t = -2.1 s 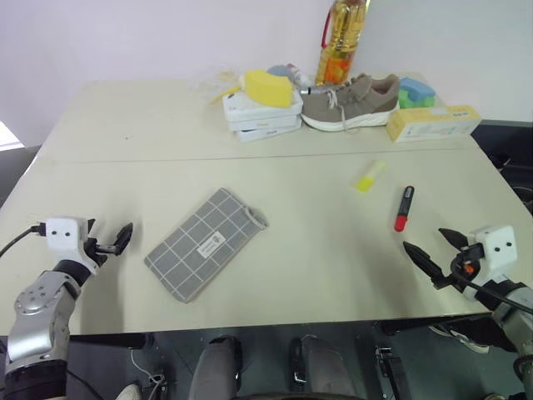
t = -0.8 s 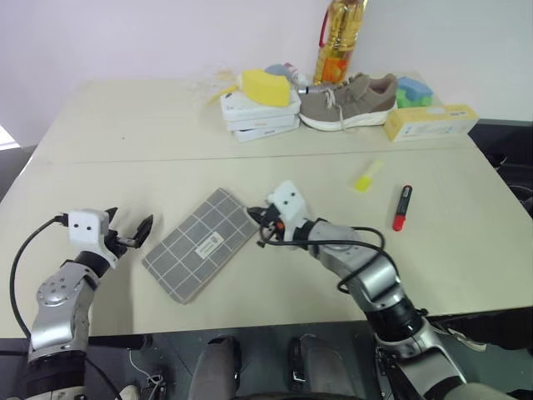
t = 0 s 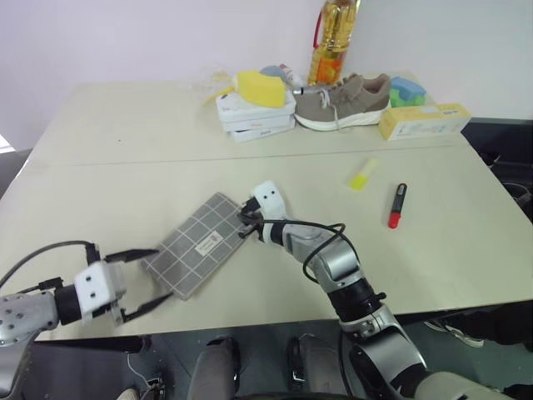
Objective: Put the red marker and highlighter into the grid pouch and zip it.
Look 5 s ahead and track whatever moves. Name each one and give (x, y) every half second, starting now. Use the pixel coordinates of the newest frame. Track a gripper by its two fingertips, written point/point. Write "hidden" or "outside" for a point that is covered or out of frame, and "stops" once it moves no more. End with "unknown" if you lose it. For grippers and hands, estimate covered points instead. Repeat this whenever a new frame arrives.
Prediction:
grey grid pouch: (200, 245) (198, 245) (204, 234) (230, 217) (246, 213) (246, 213) (249, 207) (249, 203) (243, 211) stops
left gripper: (159, 251)/(173, 293) (182, 262)/(182, 306) (195, 252)/(193, 257) (217, 236)/(215, 241) (231, 231)/(228, 236) (231, 231)/(228, 236) (231, 225)/(230, 230) (226, 223)/(227, 228) (220, 230)/(222, 234) (222, 231)/(224, 235) (217, 229)/(219, 233)
right gripper: (237, 216)/(242, 212) (236, 216)/(240, 212) (247, 212)/(254, 207) (281, 203)/(302, 190) (291, 213)/(317, 194) (294, 205)/(306, 196) (294, 206)/(299, 203) (292, 209)/(304, 200) (298, 200)/(312, 190) (294, 197)/(297, 193) (311, 200)/(313, 198)

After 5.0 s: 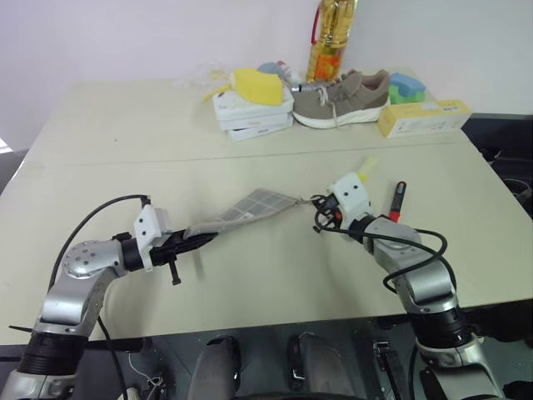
grey grid pouch: (243, 214) (250, 210) (258, 204) (266, 198) (290, 198) (299, 201) (301, 199) (304, 196) (290, 190) (261, 180) (262, 179)
left gripper: (217, 229)/(219, 233) (225, 227)/(227, 232) (235, 222)/(238, 226) (245, 217)/(248, 221) (263, 212)/(266, 216) (274, 215)/(276, 219) (282, 214)/(284, 219) (286, 211)/(288, 215) (272, 206)/(274, 210) (243, 198)/(246, 202) (243, 197)/(246, 201)
right gripper: (311, 200)/(313, 198) (293, 203)/(298, 200) (270, 206)/(278, 202) (247, 209)/(257, 205) (258, 224)/(263, 219) (261, 236)/(263, 233) (263, 246)/(266, 239) (261, 258)/(268, 232) (284, 246)/(301, 210) (347, 179)/(373, 162) (348, 176)/(371, 162)

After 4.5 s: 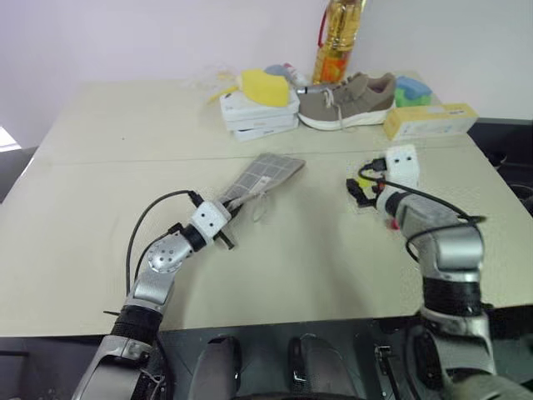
grey grid pouch: (261, 180) (262, 179) (263, 177) (263, 176) (261, 176) (262, 180) (267, 187) (271, 195) (279, 215) (281, 225) (280, 210)
yellow highlighter: (366, 174) (365, 173) (364, 172) (359, 170) (353, 165) (340, 175) (330, 189) (321, 203) (312, 227) (301, 234) (298, 213)
left gripper: (243, 198)/(246, 202) (243, 197)/(246, 201) (243, 196)/(246, 200) (242, 195)/(246, 199) (240, 194)/(243, 198) (241, 196)/(244, 199) (244, 203)/(247, 206) (247, 210)/(250, 214) (254, 231)/(255, 236) (259, 239)/(259, 246) (257, 225)/(258, 230)
right gripper: (347, 179)/(373, 162) (348, 176)/(371, 162) (349, 174)/(369, 162) (346, 173)/(364, 168) (349, 177)/(365, 169) (344, 193)/(359, 182) (335, 205)/(348, 193) (327, 218)/(337, 204) (319, 239)/(328, 224) (325, 247)/(333, 234) (353, 234)/(365, 225)

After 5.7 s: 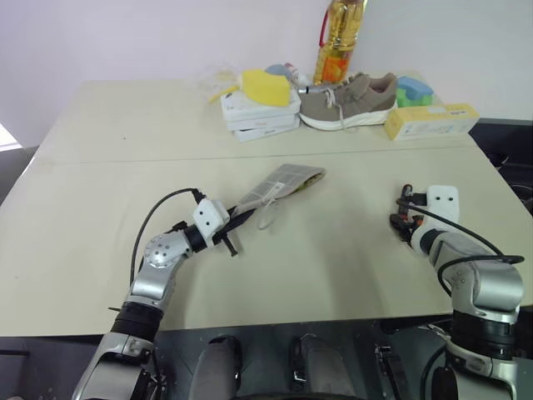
grey grid pouch: (278, 188) (278, 188) (279, 187) (280, 187) (281, 188) (282, 190) (282, 195) (281, 201) (290, 214) (296, 218) (295, 198)
yellow highlighter: (293, 185) (293, 184) (294, 183) (295, 183) (296, 186) (296, 189) (294, 193) (291, 198) hidden hidden hidden
red and black marker: (404, 207) (374, 203) (342, 201) (338, 200) (339, 196) (339, 198) (329, 205) (312, 212) (304, 223) (298, 226) (298, 203)
left gripper: (252, 206)/(256, 209) (253, 204)/(256, 207) (253, 201)/(256, 205) (255, 202)/(257, 205) (255, 204)/(257, 207) (255, 204)/(257, 208) (254, 209)/(257, 213) (253, 216)/(256, 221) (264, 224)/(263, 231) (271, 225)/(269, 233) (268, 206)/(269, 213)
right gripper: (392, 215)/(409, 212) (375, 215)/(384, 209) (350, 214)/(357, 206) (347, 212)/(354, 203) (349, 208)/(356, 200) (350, 210)/(356, 201) (342, 215)/(347, 205) (330, 221)/(332, 210) (308, 230)/(310, 220) (288, 235)/(295, 217) (281, 222)/(296, 202)

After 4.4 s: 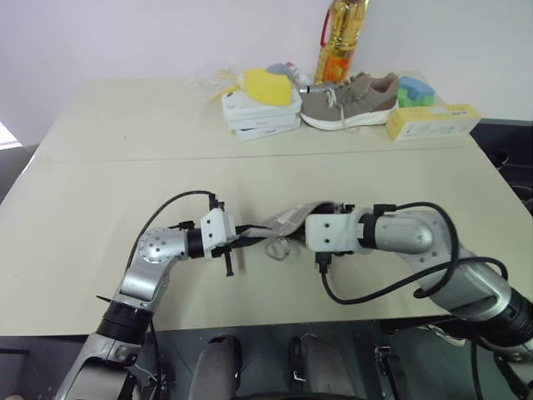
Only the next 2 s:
grey grid pouch: (297, 223) (296, 202) (295, 181) (295, 169) (297, 170)
red and black marker: (298, 231) (298, 208) (298, 185) (299, 172) (300, 173)
left gripper: (272, 228)/(269, 237) (269, 210)/(269, 217) (266, 192)/(269, 197) (265, 181)/(269, 186) (266, 182)/(269, 188)
right gripper: (290, 238)/(295, 220) (282, 225)/(296, 205) (274, 212)/(297, 190) (277, 198)/(298, 181) (295, 183)/(299, 181)

